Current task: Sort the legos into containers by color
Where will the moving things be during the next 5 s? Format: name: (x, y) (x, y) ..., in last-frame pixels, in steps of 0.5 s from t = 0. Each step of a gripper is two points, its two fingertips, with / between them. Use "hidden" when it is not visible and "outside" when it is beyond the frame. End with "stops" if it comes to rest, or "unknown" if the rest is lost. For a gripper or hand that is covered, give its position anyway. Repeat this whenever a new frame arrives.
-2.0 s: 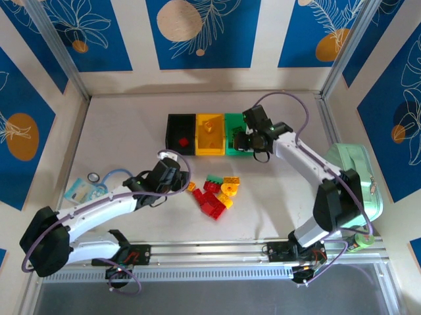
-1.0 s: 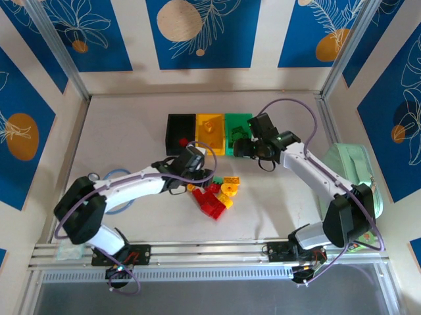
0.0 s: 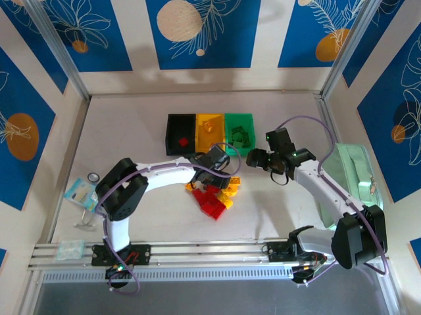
robot's left gripper: (209, 176)/(224, 182) (209, 176)/(224, 182) (208, 176)/(221, 182) (206, 175)/(220, 181) (196, 172)/(211, 176) (194, 172)/(211, 176) (194, 174)/(210, 179) (198, 173)/(209, 176) (225, 133)/(237, 136) (225, 127)/(244, 134) (196, 144)/(216, 151)
robot's right gripper: (252, 160)/(270, 164) (253, 161)/(271, 165) (255, 160)/(272, 164) (256, 160)/(274, 165) (257, 162)/(275, 167) (258, 163)/(275, 168) (257, 163)/(275, 169) (258, 164)/(276, 169) (266, 168)/(283, 174) (262, 167)/(280, 173) (236, 175)/(256, 175)

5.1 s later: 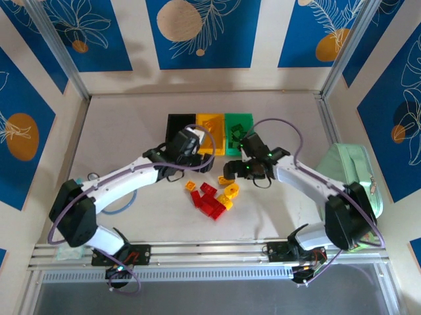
rectangular yellow lego brick: (226, 180) (226, 180) (226, 180) (221, 170) (212, 132) (208, 138) stops
robot's left gripper: (189, 152)/(209, 159) (166, 170)/(186, 173) (162, 175)/(182, 177) (162, 176)/(181, 178) (157, 182)/(176, 183) (161, 187)/(180, 188) (178, 183)/(193, 185) (183, 186)/(195, 187) (185, 185)/(192, 186) (197, 159)/(203, 160) (203, 131)/(219, 134)
robot's right gripper: (229, 174)/(249, 173) (220, 177)/(239, 175) (221, 181)/(233, 180) (217, 169)/(229, 167) (203, 127)/(223, 124) (217, 144)/(238, 141) (225, 162)/(247, 161) (231, 165)/(252, 165) (233, 166)/(254, 167) (239, 176)/(260, 178) (238, 182)/(259, 184)

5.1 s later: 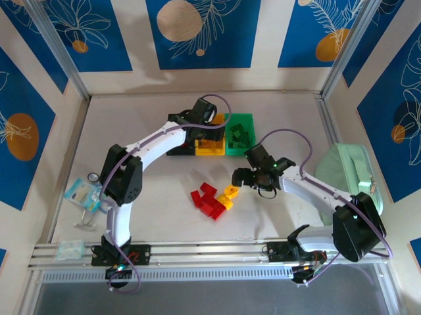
rounded yellow lego brick: (232, 191) (232, 191) (231, 191) (227, 184) (221, 155) (218, 137) (215, 135) stops
rectangular red lego brick: (197, 199) (197, 199) (197, 199) (197, 199) (197, 199) (197, 199) (197, 199) (197, 199) (201, 195) (187, 186) (187, 185)
robot's left gripper: (202, 131)/(219, 134) (185, 152)/(201, 155) (173, 172)/(188, 174) (170, 174)/(186, 175) (166, 180)/(181, 181) (161, 186)/(176, 185) (164, 189)/(179, 189) (179, 195)/(193, 198) (186, 194)/(196, 194) (170, 184)/(186, 181) (178, 184)/(192, 183)
robot's right gripper: (238, 181)/(259, 183) (231, 192)/(252, 192) (224, 192)/(242, 192) (224, 188)/(236, 188) (217, 151)/(230, 152) (208, 122)/(226, 122) (215, 147)/(235, 145) (228, 163)/(247, 163) (235, 165)/(255, 167) stops

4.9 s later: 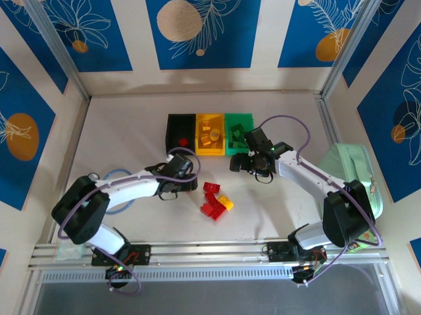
rectangular red lego brick: (187, 185) hidden hidden (187, 133) (179, 133) stops
rectangular red lego brick: (211, 188) (211, 188) (211, 188) (211, 188) (211, 188) (211, 188) hidden hidden (200, 169) (197, 172) (197, 173)
robot's left gripper: (177, 184)/(192, 183) (179, 183)/(185, 183) (179, 149)/(186, 149) (175, 124)/(191, 123) (163, 145)/(181, 143) (152, 168)/(170, 167) (149, 175)/(167, 172) (149, 176)/(167, 174) (147, 179)/(164, 176) stops
robot's right gripper: (236, 167)/(255, 170) (236, 169)/(256, 172) (238, 172)/(257, 175) (238, 179)/(257, 181) (223, 178)/(242, 178) (205, 185)/(224, 182) (205, 191)/(222, 190) (206, 189)/(220, 188) (198, 175)/(210, 173) (192, 171)/(211, 167) (191, 176)/(208, 172)

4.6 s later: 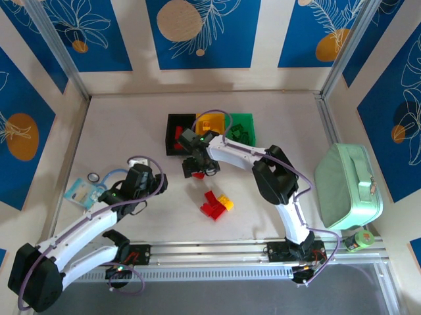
rectangular red lego brick: (197, 173) (197, 173) (195, 174) hidden hidden hidden hidden (186, 142) stops
robot's left gripper: (145, 181)/(162, 178) (145, 181)/(162, 178) (145, 181)/(162, 178) (144, 181)/(162, 178) (144, 181)/(161, 178) (143, 182)/(160, 179) (157, 184)/(174, 185) (188, 196)/(204, 204) (197, 204)/(210, 213) (201, 204)/(209, 208) (196, 199)/(203, 203)
robot's right gripper: (192, 174)/(211, 169) (191, 177)/(208, 173) (193, 178)/(202, 176) (193, 181)/(199, 178) (184, 152)/(190, 150) (182, 139)/(196, 136) (187, 145)/(204, 141) (219, 146)/(237, 147) (225, 156)/(243, 157) (227, 157)/(245, 159) (228, 159)/(246, 160)

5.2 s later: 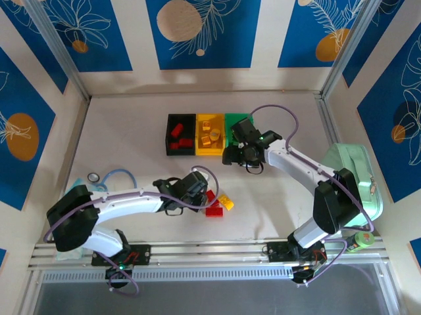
robot's left gripper: (194, 195)/(201, 199) (175, 165)/(183, 166) (173, 128)/(181, 128) (174, 120)/(189, 119) (163, 134)/(179, 133) (155, 156)/(170, 155) (152, 165)/(167, 163) (152, 166)/(167, 164) (151, 166)/(166, 164) (149, 165)/(164, 163) (145, 180)/(159, 177)
robot's right gripper: (229, 160)/(246, 162) (233, 167)/(251, 168) (237, 173)/(255, 175) (240, 176)/(258, 178) (223, 195)/(241, 189) (208, 219)/(224, 207) (208, 220)/(224, 208) (210, 218)/(222, 209) (214, 215)/(221, 210) (208, 202)/(213, 199) (184, 147)/(189, 145)

